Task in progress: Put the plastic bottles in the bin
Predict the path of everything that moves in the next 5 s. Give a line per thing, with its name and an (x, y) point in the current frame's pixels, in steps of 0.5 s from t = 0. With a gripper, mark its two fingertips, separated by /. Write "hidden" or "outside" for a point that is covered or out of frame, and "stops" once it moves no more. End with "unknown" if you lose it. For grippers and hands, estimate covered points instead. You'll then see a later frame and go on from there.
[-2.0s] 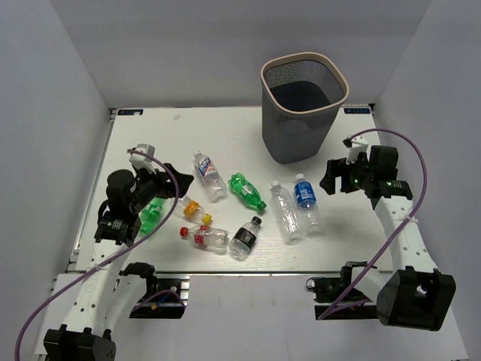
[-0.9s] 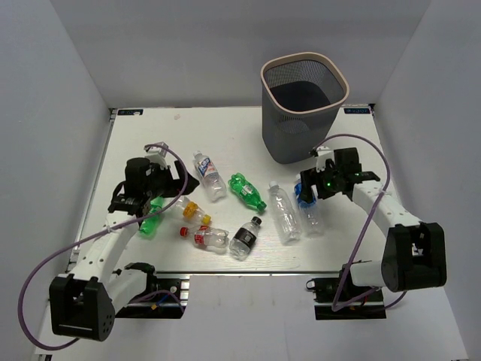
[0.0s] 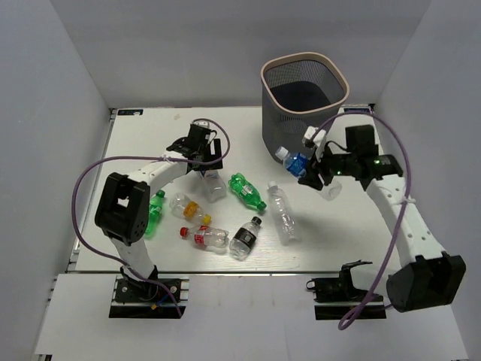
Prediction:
blue-label water bottle: (309, 173) (310, 69) (292, 123) (292, 125) (292, 125) (292, 125) (292, 125) (292, 125) hidden (292, 125) (292, 125)
clear bottle with blue and orange label: (210, 177) (207, 179) (207, 179) (221, 140) (235, 100) (282, 60) (298, 107) (299, 119) hidden hidden hidden
clear unlabelled bottle: (283, 214) (286, 213) (284, 212) (284, 212) (285, 213) (283, 213) (285, 213) (288, 207) (287, 142) (294, 85) (304, 82)
robot's left gripper: (195, 167)/(218, 165) (195, 178)/(218, 176) (194, 179)/(218, 178) (198, 178)/(213, 178) (224, 114)/(240, 114) (274, 66)/(288, 69) (282, 73)/(306, 77) (216, 148)/(243, 154) (224, 194)/(247, 186) (232, 193)/(253, 181) (233, 197)/(253, 185)
robot's right gripper: (298, 180)/(304, 169) (295, 73)/(307, 62) (285, 79)/(305, 69) (308, 121)/(312, 114) (297, 209)/(308, 194) (288, 209)/(303, 200) (281, 212)/(296, 204) (285, 210)/(289, 208) (278, 148)/(286, 135) (287, 71)/(301, 63) (299, 80)/(324, 71)

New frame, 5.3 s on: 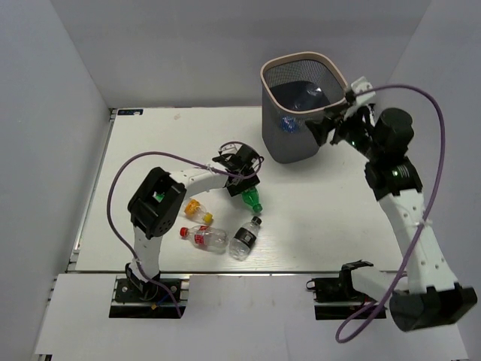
clear unlabelled bottle: (308, 99) (308, 99) (308, 99) (304, 100) (299, 100) (299, 100) (299, 100) hidden hidden hidden (293, 104)
green soda bottle: (249, 192) (265, 130) (287, 89) (304, 81) hidden hidden hidden hidden hidden hidden hidden
black-label bottle: (245, 238) (245, 238) (245, 238) (245, 238) (245, 238) (246, 241) (242, 222) (263, 104) hidden hidden hidden
red-label cola bottle: (205, 236) (205, 236) (205, 236) (205, 236) (205, 236) (205, 236) (205, 236) (205, 236) (206, 236) (213, 227) (235, 183)
robot's left gripper: (240, 192)/(254, 184) (246, 134)/(264, 131) (287, 77)/(304, 76) (286, 72)/(311, 70) (204, 135)/(232, 132) (182, 222)/(205, 207) (186, 241)/(208, 225) (195, 240)/(216, 223) (195, 243)/(216, 227) (202, 242)/(217, 233) (232, 189)/(248, 183)
robot's right gripper: (306, 120)/(324, 108) (298, 218)/(302, 204) (294, 234)/(295, 217) (292, 239)/(291, 217) (271, 237)/(258, 216) (258, 244)/(239, 230) (248, 227)/(243, 220) (261, 111)/(266, 99) (289, 92)/(309, 77) (290, 104)/(308, 86) (292, 158)/(292, 158)

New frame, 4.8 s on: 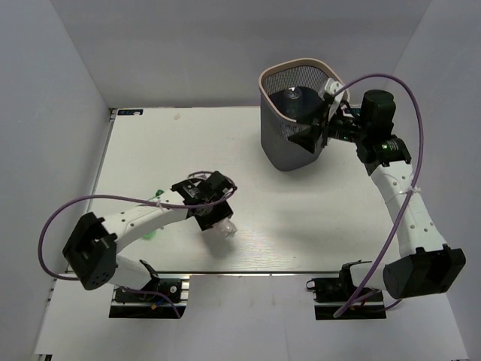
clear unlabelled bottle: (293, 104) (293, 104) hidden hidden (304, 102) (304, 102) (304, 102) (304, 102) hidden hidden (310, 102)
red-label cola bottle: (218, 222) (257, 135) (301, 82) (298, 121) stops
small orange-label bottle: hidden (197, 202) (195, 208) (196, 204) (193, 208) (187, 210) (189, 198) (221, 125) (273, 74) (298, 106) (301, 106)
robot's left gripper: (213, 225)/(229, 217) (256, 137)/(272, 133) (299, 81)/(316, 77) (269, 78)/(297, 75) (163, 123)/(193, 114) (153, 172)/(183, 164) (152, 204)/(180, 193) (153, 208)/(180, 197) (151, 200)/(177, 194) (143, 198)/(168, 194) (143, 212)/(168, 211)
robot's right gripper: (288, 136)/(296, 120) (294, 198)/(294, 198) (295, 226)/(295, 220) (256, 220)/(256, 199) (209, 205)/(216, 187) (194, 223)/(200, 204) (197, 212)/(201, 202) (227, 131)/(233, 121) (284, 88)/(295, 80) (302, 102)/(308, 98) (304, 120)/(308, 117)

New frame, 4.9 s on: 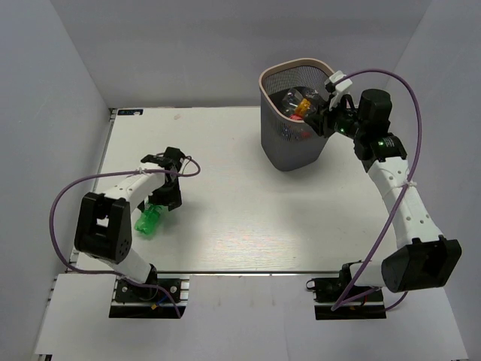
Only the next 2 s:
green soda bottle: (150, 214) (165, 206) (237, 93) (277, 90) (291, 123)
robot's left gripper: (142, 210)/(167, 209) (161, 208)/(174, 208) (235, 98)/(245, 100) (281, 75)/(292, 75) (268, 70)/(285, 72)
robot's right gripper: (305, 118)/(308, 115) (305, 129)/(305, 129) (291, 190)/(291, 190) (291, 216)/(292, 209) (287, 216)/(295, 200)

